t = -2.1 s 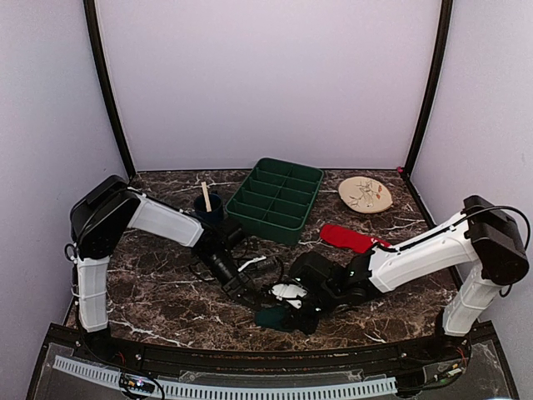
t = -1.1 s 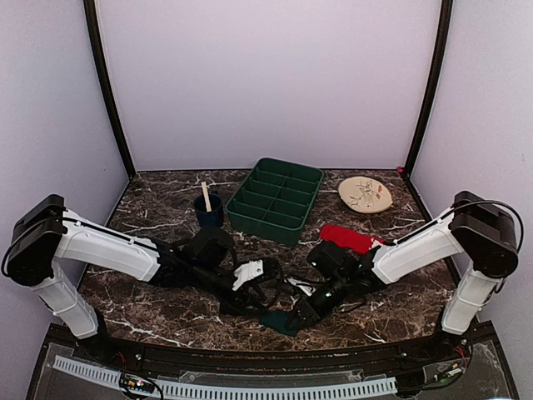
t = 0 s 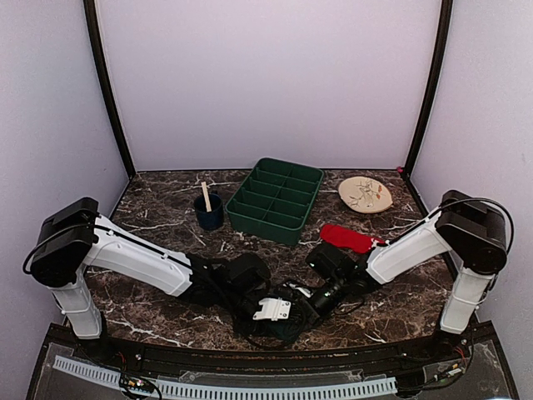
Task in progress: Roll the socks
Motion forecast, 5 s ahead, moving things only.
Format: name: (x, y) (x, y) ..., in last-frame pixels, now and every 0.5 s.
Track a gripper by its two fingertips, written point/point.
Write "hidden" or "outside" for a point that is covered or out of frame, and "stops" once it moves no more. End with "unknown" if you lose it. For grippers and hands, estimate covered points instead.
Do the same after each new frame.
dark green sock: (282, 327) (286, 327) (285, 324) (273, 307) (253, 274) (236, 250) (231, 229) (235, 210) (234, 207) (242, 248) (244, 269)
green divided tray: (276, 200) (276, 200) (276, 200) (276, 200) (276, 200) (276, 201) (281, 204) (292, 215) (268, 244) (261, 261) (260, 266)
red Santa sock: (356, 241) (356, 241) (356, 241) (356, 241) (356, 241) (356, 241) (357, 242) (361, 245) stops
robot's left gripper: (278, 317)/(274, 334) (280, 325)/(278, 332) (280, 328)/(278, 332) (261, 310)/(260, 314) (243, 274)/(243, 278) (225, 250)/(226, 254) (222, 232)/(223, 235) (227, 215)/(228, 219) (225, 212)/(226, 215) (232, 248)/(232, 251) (232, 276)/(232, 279)
robot's right gripper: (286, 334)/(287, 334) (287, 334)/(288, 334) (284, 332)/(290, 332) (291, 311)/(300, 309) (275, 223)/(286, 221) (268, 224)/(279, 220) (272, 228)/(275, 227) (279, 242)/(280, 241) (267, 287)/(268, 286) (268, 309)/(269, 308) (272, 313)/(273, 307)

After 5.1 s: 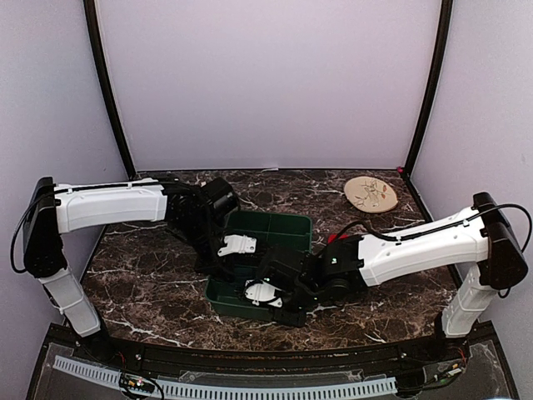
green divided tray: (260, 266) (260, 266) (260, 266) (260, 266) (260, 266) (260, 264) (261, 244) (267, 216) (278, 193) (281, 188) (281, 188)
robot's left gripper: (233, 278)/(232, 281) (237, 274)/(236, 278) (239, 275)/(239, 278) (237, 281)/(237, 288) (239, 275)/(239, 287) (239, 251)/(241, 265) (215, 190)/(225, 207) (198, 182)/(212, 196) (198, 183)/(213, 195) (198, 187)/(215, 199) (200, 196)/(218, 207)
robot's right gripper: (271, 313)/(273, 307) (270, 314)/(272, 307) (270, 313)/(271, 306) (275, 316)/(276, 310) (277, 317)/(278, 311) (277, 315)/(277, 313) (270, 288)/(270, 287) (271, 245)/(271, 244) (277, 216)/(278, 215) (278, 212)/(289, 199) (305, 233)/(323, 221)

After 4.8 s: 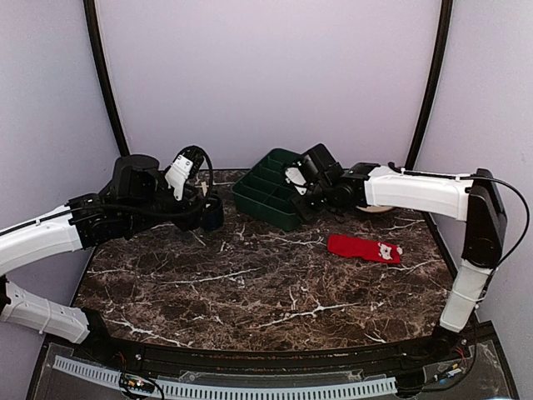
red Santa sock: (364, 248) (364, 248) (364, 248) (363, 248) (343, 254) (282, 268) (269, 269) stops
robot's left gripper: (198, 191)/(216, 203) (200, 201)/(217, 212) (196, 202)/(213, 213) (195, 202)/(213, 214) (191, 204)/(208, 216) (178, 207)/(196, 218) (173, 216)/(190, 226) (188, 234)/(204, 246) (211, 263)/(223, 272) (226, 270)/(238, 277) (225, 275)/(237, 282)
robot's right gripper: (293, 208)/(310, 194) (309, 245)/(328, 235) (317, 250)/(334, 242) (322, 246)/(328, 245) (307, 257)/(307, 257) (232, 275)/(235, 274) (231, 256)/(244, 252) (295, 228)/(327, 229) (297, 246)/(297, 246) (293, 259)/(294, 259) (300, 265)/(300, 265)

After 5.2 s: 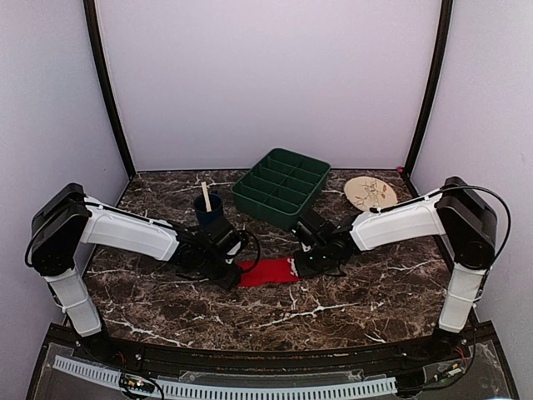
red Santa sock: (272, 271) (273, 277) (264, 288) (259, 291) (261, 287) stops
robot's left gripper: (226, 273)/(238, 280) (233, 265)/(245, 273) (230, 260)/(242, 269) (237, 250)/(248, 259) (239, 244)/(252, 254) (239, 232)/(256, 244) (224, 216)/(245, 227) (202, 246)/(222, 256) (200, 263)/(221, 273) (195, 262)/(216, 272) (194, 262)/(215, 271)
robot's right gripper: (303, 269)/(303, 269) (295, 296)/(296, 296) (278, 317)/(278, 317) (257, 319)/(258, 319) (254, 312)/(254, 312) (249, 304)/(257, 301) (259, 287)/(273, 277) (283, 311)/(294, 294) (275, 320)/(284, 302) (268, 323)/(274, 305) (269, 323)/(273, 312)

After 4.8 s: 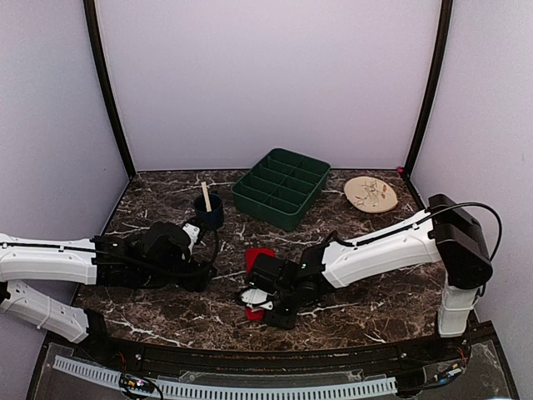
red Santa sock: (261, 284) (261, 284) (257, 286) (257, 289) (257, 289) (257, 289) (257, 289) (257, 289) (257, 289) (256, 291) (255, 295)
robot's left gripper: (195, 262)/(216, 271) (194, 262)/(215, 271) (194, 267)/(214, 278) (212, 292)/(225, 308) (221, 305)/(231, 325) (231, 310)/(238, 332) (241, 307)/(246, 326) (241, 312)/(245, 330) (245, 316)/(247, 322) (245, 321)/(246, 323) (242, 327)/(242, 329)
robot's right gripper: (269, 324)/(273, 309) (270, 318)/(271, 317) (260, 319)/(260, 318) (259, 323)/(260, 323) (259, 321)/(259, 320) (262, 321)/(262, 321) (261, 323)/(262, 323) (261, 322)/(261, 322) (261, 323)/(261, 322) (261, 323)/(262, 323) (261, 322)/(264, 318)

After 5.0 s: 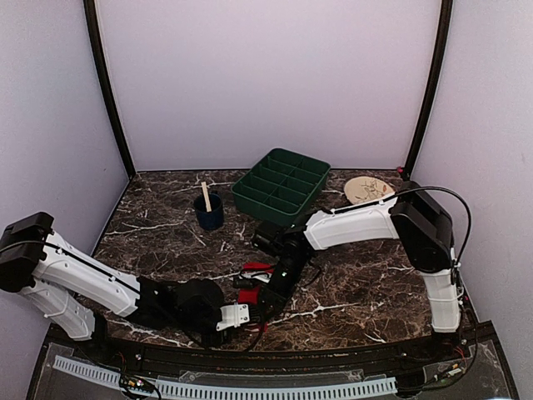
robot's left gripper: (242, 327)/(242, 329) (246, 319)/(246, 321) (246, 331)/(246, 332) (250, 327)/(250, 328) (248, 323)/(248, 323) (246, 322)/(246, 322) (246, 324)/(246, 325) (246, 324)/(246, 324) (246, 322)/(246, 322) stops
robot's right gripper: (261, 322)/(264, 318) (263, 317)/(269, 312) (267, 305)/(276, 301) (281, 285)/(292, 280) (282, 301)/(292, 291) (274, 320)/(282, 305) (258, 332)/(263, 316) (259, 338)/(260, 323) (258, 332)/(258, 322) (259, 322)/(259, 320) (259, 317)/(259, 316)

